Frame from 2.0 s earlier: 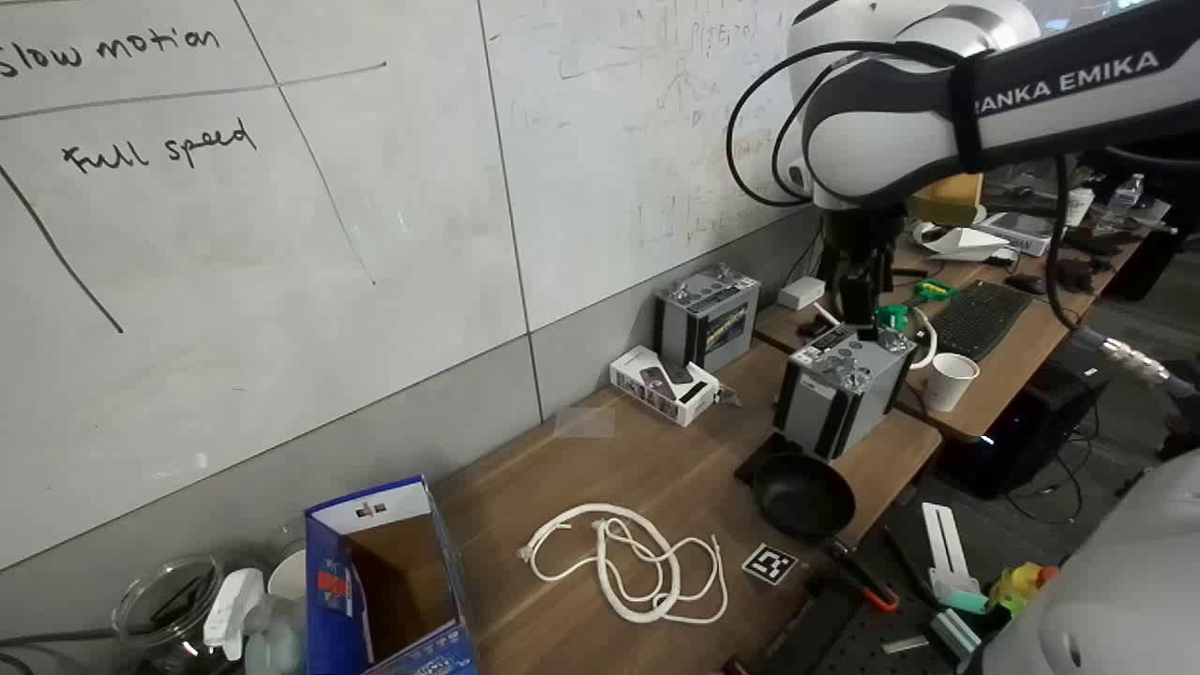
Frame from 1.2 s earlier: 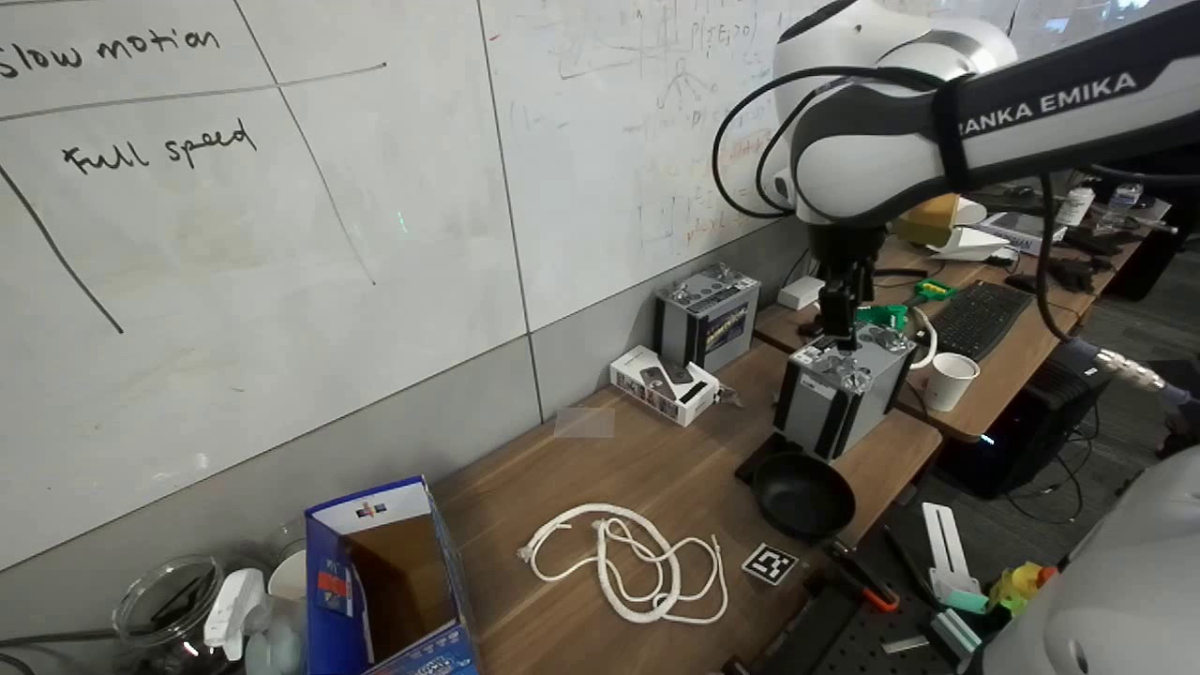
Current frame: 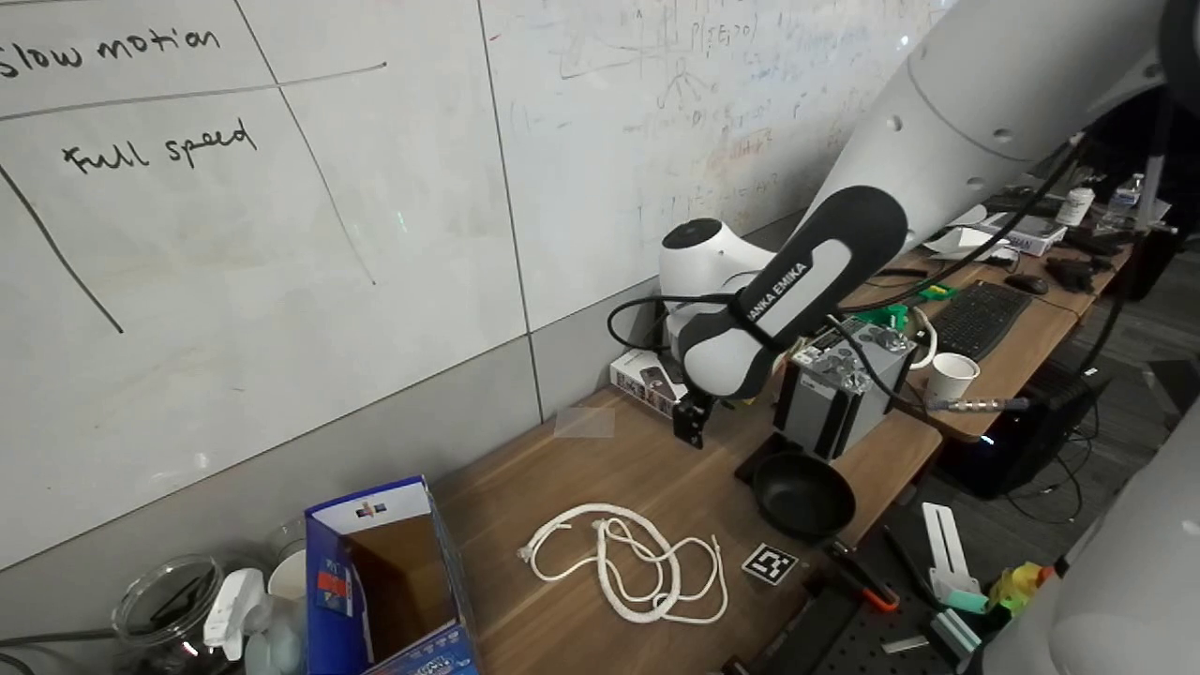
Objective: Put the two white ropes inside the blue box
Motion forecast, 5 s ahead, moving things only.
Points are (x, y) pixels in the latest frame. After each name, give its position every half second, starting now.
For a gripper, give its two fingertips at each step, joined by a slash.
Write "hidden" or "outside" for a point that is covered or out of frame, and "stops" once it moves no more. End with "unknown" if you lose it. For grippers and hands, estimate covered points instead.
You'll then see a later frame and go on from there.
thick white rope: (617, 557) (617, 557) (617, 557) (617, 557) (617, 557) (617, 557) (617, 556) (617, 553) (613, 544) (594, 509) (554, 459)
gripper: (727, 406)/(698, 443) (693, 430)/(667, 465) (668, 462)/(641, 495) (666, 485)/(640, 519) (668, 496)/(639, 529) (669, 498)/(640, 530) (668, 502)/(643, 530) (657, 512)/(648, 522) (641, 506)/(638, 510) (606, 458)/(603, 461) (562, 388)/(560, 392)

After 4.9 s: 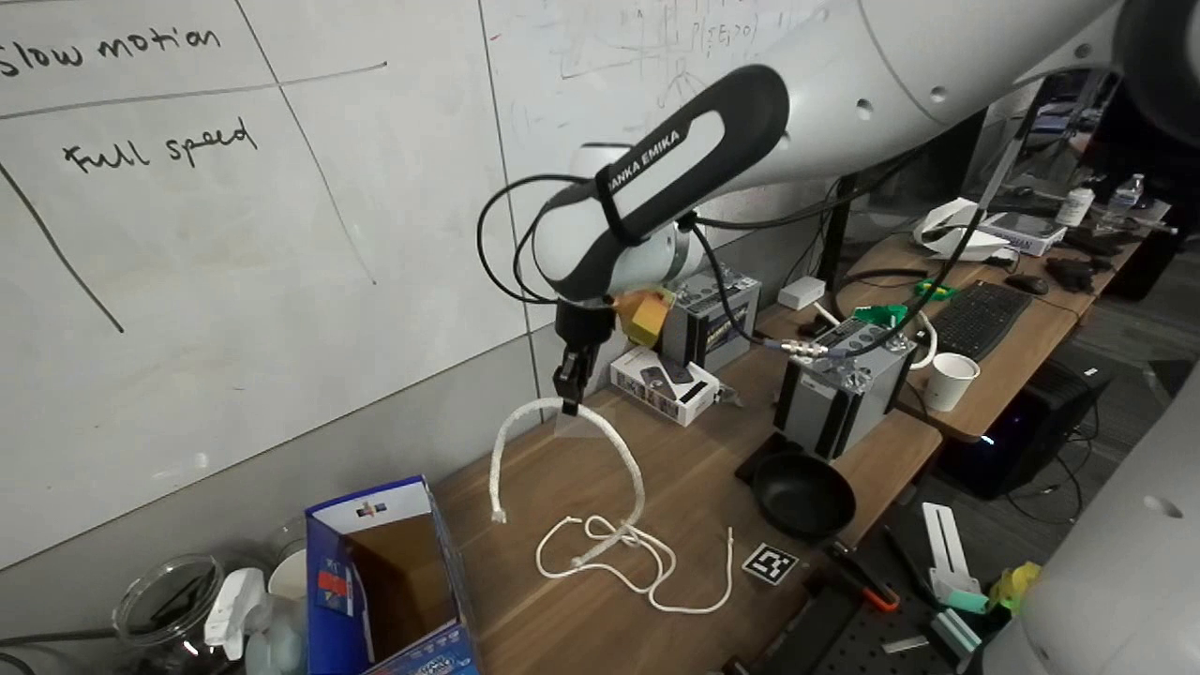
thick white rope: (572, 471) (504, 426) (446, 394) (405, 386) (375, 384) (364, 386) (366, 409) (366, 442) (366, 474) (375, 492) (393, 503)
gripper: (575, 410)/(573, 414) (513, 326)/(510, 331) (438, 287)/(434, 294) (386, 292)/(381, 298) (349, 278)/(343, 285) (332, 264)/(326, 272) (336, 303)/(329, 311) (341, 342)/(333, 348) (347, 373)/(339, 379) (353, 398)/(345, 404) (375, 410)/(367, 416)

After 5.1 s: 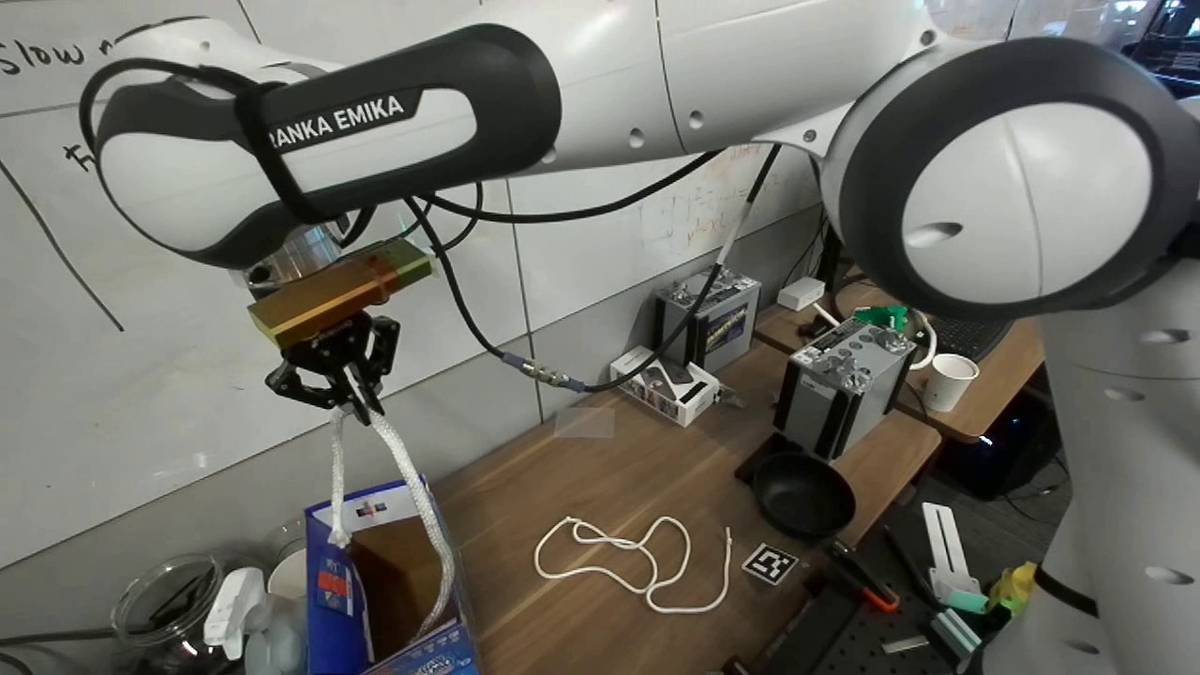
thick white rope: (396, 504) (404, 575) stops
gripper: (378, 411)/(369, 416) (399, 399)/(356, 427) (454, 397)/(393, 451) (556, 370)/(521, 427) (623, 386)/(599, 433) (655, 427)/(638, 470) (660, 467)/(659, 513) (658, 480)/(671, 525) (632, 484)/(644, 528) (629, 504)/(637, 547) (629, 511)/(631, 554)

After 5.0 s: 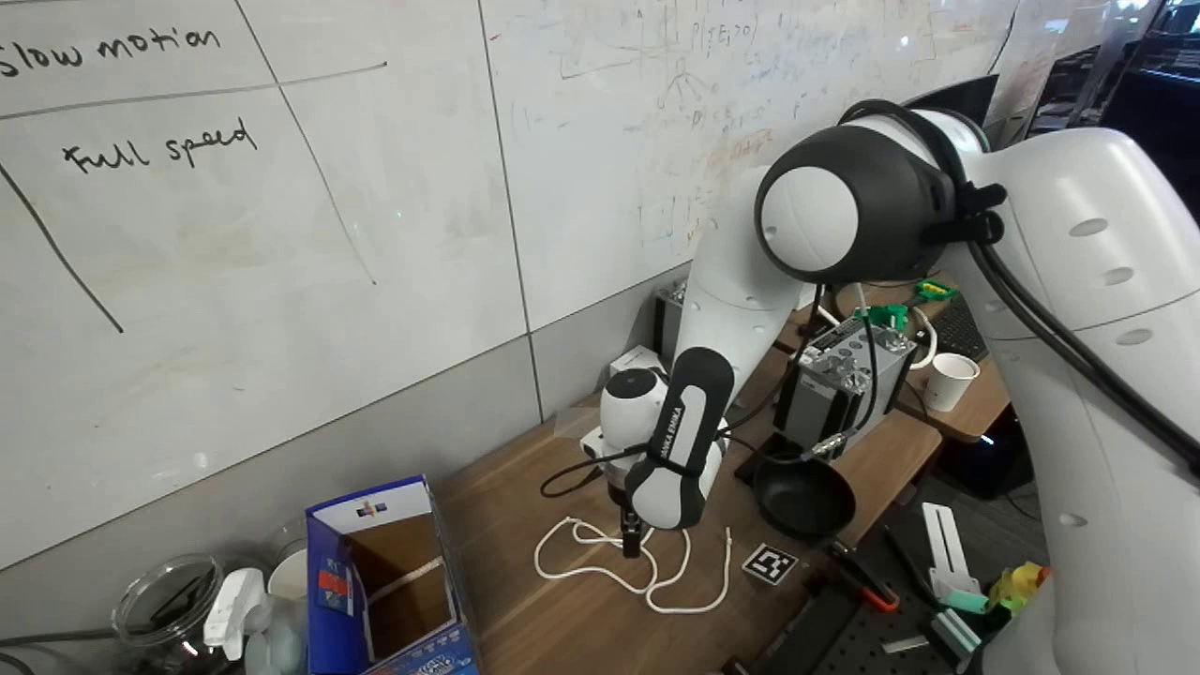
thin white rope: (636, 562) (636, 562) (636, 562) (636, 562) (630, 551) (619, 530) (609, 509) (561, 442) (452, 379) (374, 361) (311, 345)
gripper: (629, 511)/(631, 554) (632, 517)/(631, 560) (632, 518)/(630, 560) (632, 522)/(629, 559) (627, 531)/(626, 543) (620, 513)/(619, 518) (584, 444)/(583, 449) (524, 359)/(521, 364) (423, 270)/(418, 277) (284, 177)/(275, 187) (193, 132)/(181, 143)

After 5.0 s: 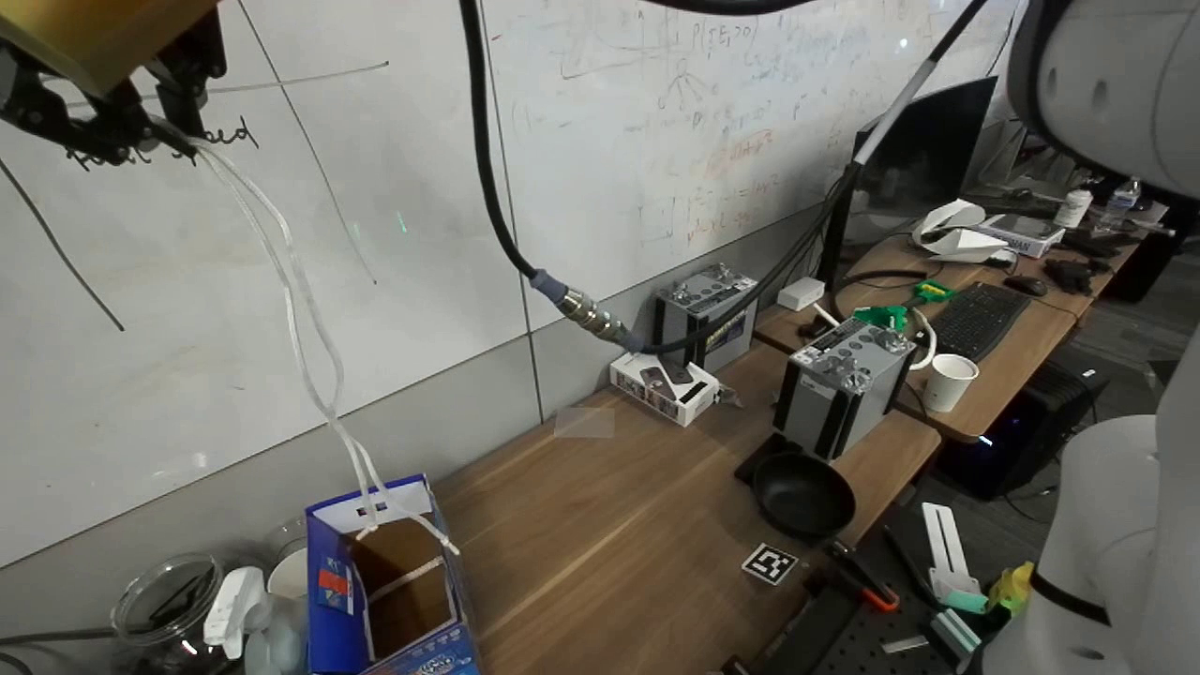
thin white rope: (311, 345) (315, 345) (304, 382) (300, 423) (323, 456) (341, 466) (357, 511) (371, 532) (415, 557) (437, 579) (449, 587)
gripper: (193, 132)/(181, 143) (197, 142)/(186, 152) (180, 185)/(168, 195) (163, 266)/(151, 277) (202, 316)/(190, 324) (229, 328)/(218, 336) (249, 409)/(239, 418) (302, 484)/(295, 492) (389, 514)/(384, 520) (419, 552)/(415, 558) (410, 564)/(404, 570)

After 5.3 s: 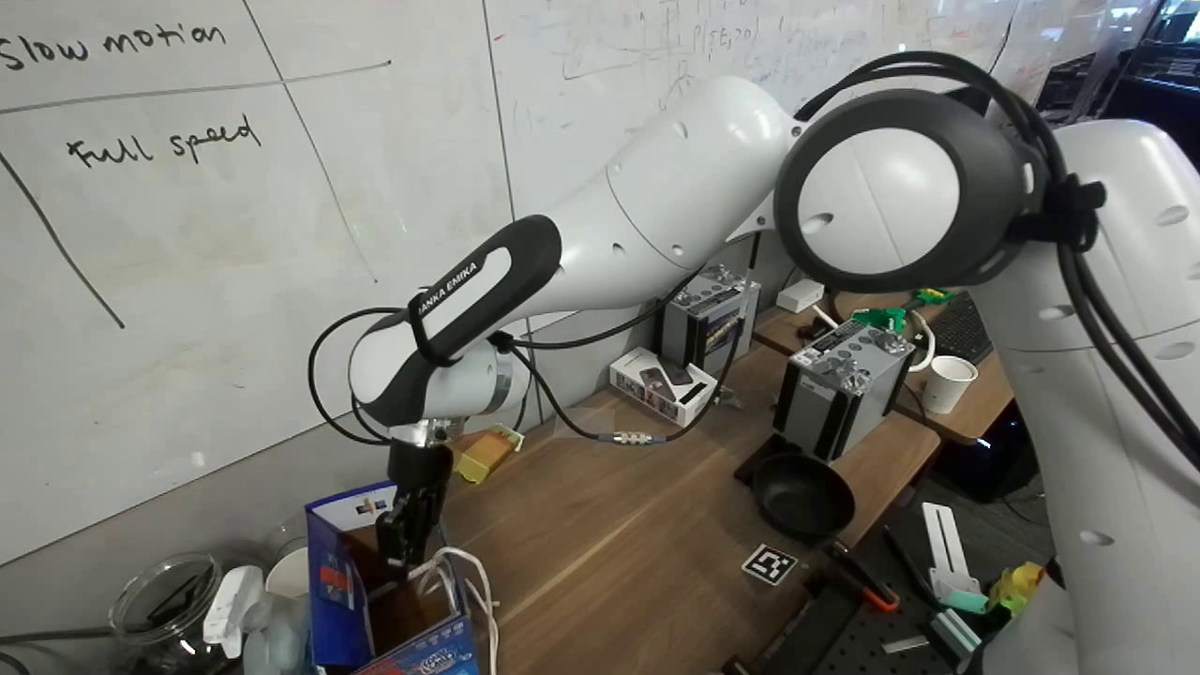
gripper: (416, 562)/(401, 578) (458, 516)/(436, 553) (526, 444)/(520, 487) (609, 431)/(617, 479) (598, 456)/(612, 509) (552, 501)/(557, 562) (517, 522)/(513, 583) (497, 537)/(494, 595) (494, 553)/(490, 609) (485, 571)/(481, 627) (484, 575)/(479, 630)

